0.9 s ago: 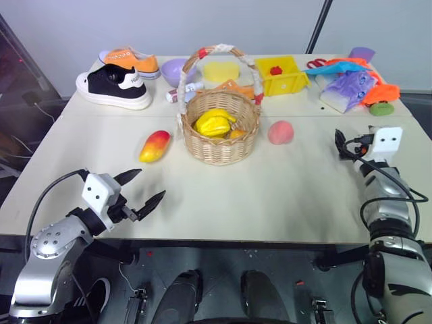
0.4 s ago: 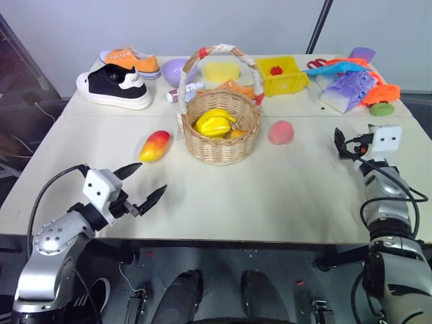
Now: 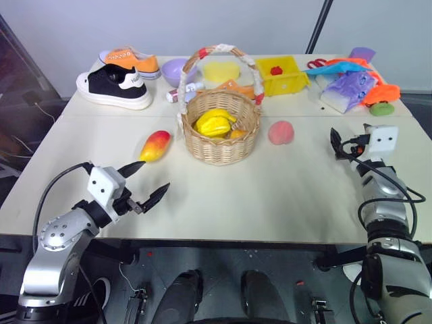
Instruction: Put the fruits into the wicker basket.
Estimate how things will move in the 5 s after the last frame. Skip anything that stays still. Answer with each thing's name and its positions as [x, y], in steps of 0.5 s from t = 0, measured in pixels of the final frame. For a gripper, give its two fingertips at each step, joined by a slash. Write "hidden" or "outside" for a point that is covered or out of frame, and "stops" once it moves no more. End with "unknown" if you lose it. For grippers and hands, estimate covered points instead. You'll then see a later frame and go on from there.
pink peach: [281, 132] [281, 132] [281, 132] [281, 131] [281, 130] [271, 132] [231, 121] [208, 124] stops
left gripper: [146, 161]/[170, 183] [165, 142]/[189, 163] [181, 135]/[204, 157] [189, 137]/[212, 158] [192, 139]/[216, 159] [176, 142]/[201, 159] [169, 146]/[194, 162] [156, 142]/[183, 156] [135, 131]/[166, 138] [137, 134]/[164, 144] [140, 136]/[164, 146]
right gripper: [331, 128]/[364, 124] [291, 132]/[317, 120] [279, 129]/[302, 115] [271, 133]/[295, 118] [270, 131]/[292, 119] [259, 135]/[282, 121] [220, 126]/[244, 112] [209, 121]/[231, 102] [229, 165]/[242, 135] [232, 175]/[245, 142] [230, 170]/[244, 138]

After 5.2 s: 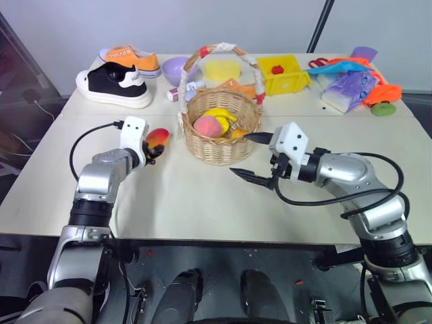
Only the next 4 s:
pink peach: [207, 127] [207, 127] [207, 127] [207, 127] [207, 127] [207, 124] [224, 116] [306, 122] [342, 126]
red and yellow mango: [154, 144] [212, 97] [222, 103] [225, 110] [233, 114] [234, 114] [254, 118] [340, 129] [378, 136]
wicker basket: [221, 115] [221, 115] [221, 115] [221, 115] [221, 115] [222, 113] [242, 109] [330, 119] [367, 125]
left gripper: [141, 136]/[164, 146] [199, 97]/[223, 106] [192, 103]/[217, 115] [174, 112]/[200, 127] [123, 160]/[151, 177] [120, 161]/[149, 179] [135, 157]/[161, 177] [175, 147]/[192, 172] [197, 143]/[209, 170]
right gripper: [229, 168]/[243, 136] [240, 150]/[259, 123] [248, 133]/[270, 112] [256, 111]/[283, 98] [250, 100]/[277, 89] [246, 99]/[267, 91] [279, 99]/[288, 97] [377, 115]/[388, 115] [419, 125]/[430, 125]

